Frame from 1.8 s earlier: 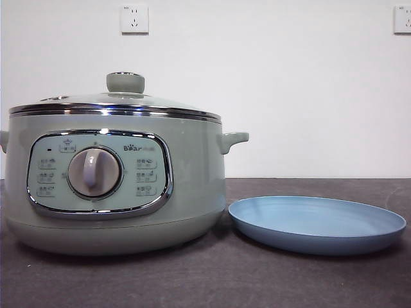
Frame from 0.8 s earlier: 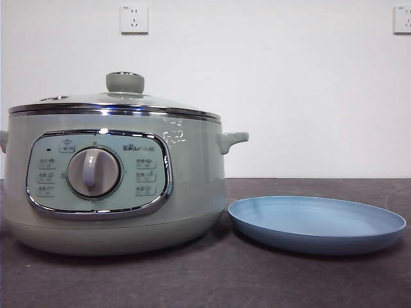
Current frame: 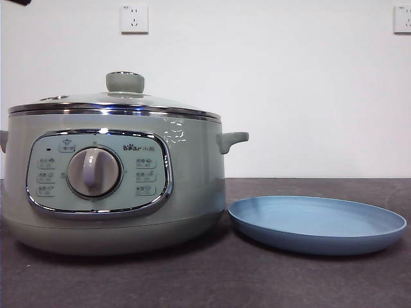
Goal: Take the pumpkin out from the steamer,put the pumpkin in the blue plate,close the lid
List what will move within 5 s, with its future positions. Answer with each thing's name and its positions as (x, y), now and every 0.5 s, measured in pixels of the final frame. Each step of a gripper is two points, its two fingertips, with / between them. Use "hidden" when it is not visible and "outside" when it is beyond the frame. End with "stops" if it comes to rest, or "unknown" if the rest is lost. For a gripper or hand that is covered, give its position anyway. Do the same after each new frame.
glass steamer lid with knob: (117, 101) (117, 101) (117, 101) (117, 101) (117, 101) (117, 101) (117, 101) (115, 94) (94, 52) hidden hidden
left gripper: (26, 4)/(31, 0) (28, 5)/(40, 0) (70, 22)/(108, 1) (109, 58)/(151, 36) (112, 90)/(154, 77) (113, 90)/(149, 81) (113, 90)/(145, 85) (111, 81)/(141, 77) (105, 60)/(135, 57) outside outside
right gripper: outside (392, 14)/(394, 18) (393, 24)/(396, 28) (394, 26)/(397, 30) (394, 27)/(398, 31) (394, 27)/(398, 31) (394, 28)/(398, 32) (386, 20)/(393, 31) (335, 0)/(358, 32) (221, 0)/(261, 49) (120, 67)/(173, 95)

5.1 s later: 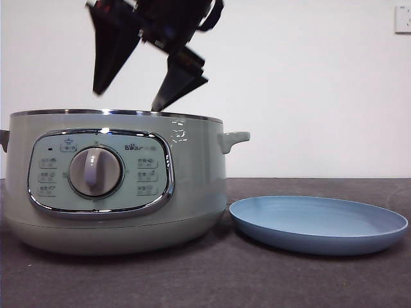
glass steamer lid with knob: hidden hidden hidden hidden hidden hidden hidden (94, 51) (118, 99) stops
small orange pumpkin: hidden hidden hidden (277, 91) (310, 174) (326, 202) (331, 208) stops
left gripper: outside outside outside outside outside outside outside (87, 30)/(121, 28) (114, 87)/(144, 85) (116, 90)/(146, 87) (110, 91)/(148, 87)
right gripper: (98, 94)/(153, 111) (104, 156)/(159, 159) (185, 81)/(238, 87) (248, 83)/(301, 85) (279, 172)/(331, 163) (291, 199)/(345, 189) (292, 156)/(354, 154) (307, 36)/(368, 50) (320, 19)/(383, 33) stops

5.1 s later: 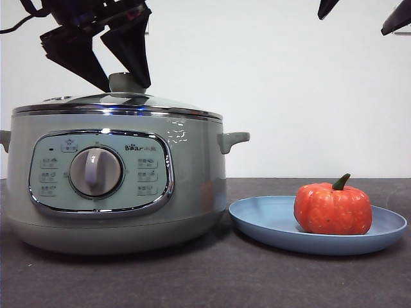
left gripper: (109, 92)/(148, 87) (82, 52)/(115, 43) (48, 3)/(78, 1) (19, 30)/(29, 25) (14, 36)/(21, 30) outside outside outside outside outside outside
right gripper: (320, 19)/(383, 33) (353, 39)/(403, 49) (402, 11)/(410, 20) (400, 41)/(406, 48) (400, 46)/(405, 54) (400, 47)/(405, 54) (400, 46)/(405, 54) (400, 47)/(405, 55) (400, 47)/(405, 55) (401, 49)/(406, 56) (405, 56)/(410, 64)

